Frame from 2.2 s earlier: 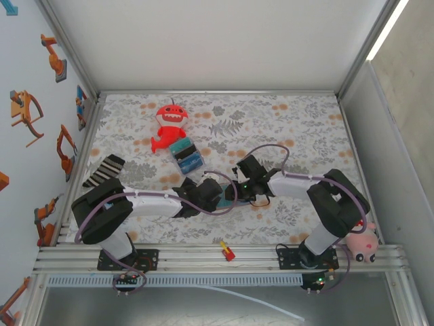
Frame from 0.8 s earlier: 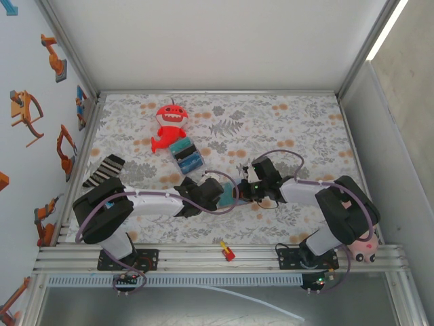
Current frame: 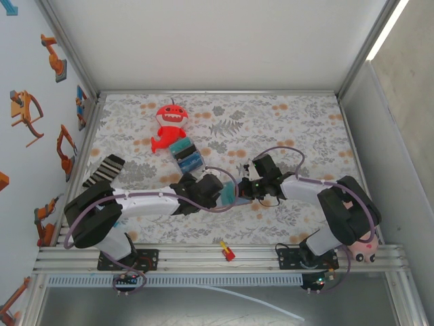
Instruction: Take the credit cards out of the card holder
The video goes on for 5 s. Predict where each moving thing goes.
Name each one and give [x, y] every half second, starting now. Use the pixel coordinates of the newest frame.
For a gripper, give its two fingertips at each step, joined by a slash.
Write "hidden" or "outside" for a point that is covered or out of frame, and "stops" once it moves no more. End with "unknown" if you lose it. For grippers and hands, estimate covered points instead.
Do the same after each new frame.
teal credit card: [228, 193] [229, 193] [229, 193] [230, 189] [232, 183] [225, 182] [219, 187] [219, 194] [216, 191] [205, 176] [201, 165]
robot's left gripper: [192, 177]/[212, 190] [201, 175]/[220, 189] [201, 177]/[219, 191] [200, 178]/[218, 192] [190, 165]/[213, 177] [180, 159]/[203, 171] [202, 171]/[213, 189] [216, 191]/[217, 193] [212, 192]/[212, 192] [198, 175]/[198, 175] [197, 166]/[197, 166]
robot's right gripper: [235, 194]/[235, 194] [235, 194]/[235, 194] [231, 194]/[232, 195] [230, 193]/[231, 193] [237, 183]/[237, 183] [230, 182]/[230, 182] [224, 189]/[224, 189] [224, 193]/[224, 193] [225, 192]/[228, 184] [221, 181]/[226, 173] [211, 169]/[214, 164]

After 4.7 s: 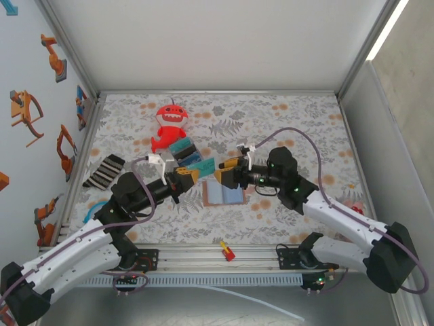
teal credit card: [201, 168] [201, 163] [201, 164] [206, 173] [208, 179] [208, 182] hidden hidden [182, 142] stops
robot's left gripper: [197, 170]/[197, 170] [197, 165]/[198, 165] [194, 165]/[198, 170] [184, 153]/[196, 166] [199, 164]/[207, 176] [204, 177]/[205, 178] [198, 169]/[198, 170] [189, 148]/[189, 149] [180, 140]/[180, 141] stops
robot's right gripper: [215, 172]/[220, 166] [211, 167]/[212, 164] [212, 168]/[212, 168] [215, 175]/[215, 175] [216, 182]/[216, 182] [217, 183]/[217, 183] [219, 182]/[224, 173] [231, 172]/[244, 164] [237, 168]/[253, 163] stops

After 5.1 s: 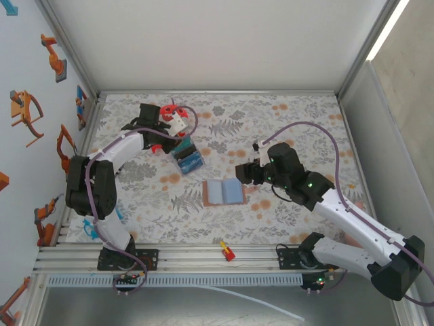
robot's left gripper: [181, 140]/[181, 140] [179, 140]/[181, 142] [169, 126]/[179, 138] [143, 141]/[166, 152] [123, 157]/[149, 159] [120, 155]/[145, 155] [125, 152]/[148, 152] stops
robot's right gripper: [238, 167]/[254, 162] [238, 167]/[254, 162] [241, 165]/[258, 160] [260, 163]/[279, 161] [283, 163]/[311, 166] [304, 162]/[332, 170] [307, 157]/[334, 166] [318, 158]/[342, 169] [310, 158]/[333, 167] [294, 152]/[316, 155] [292, 150]/[314, 152]

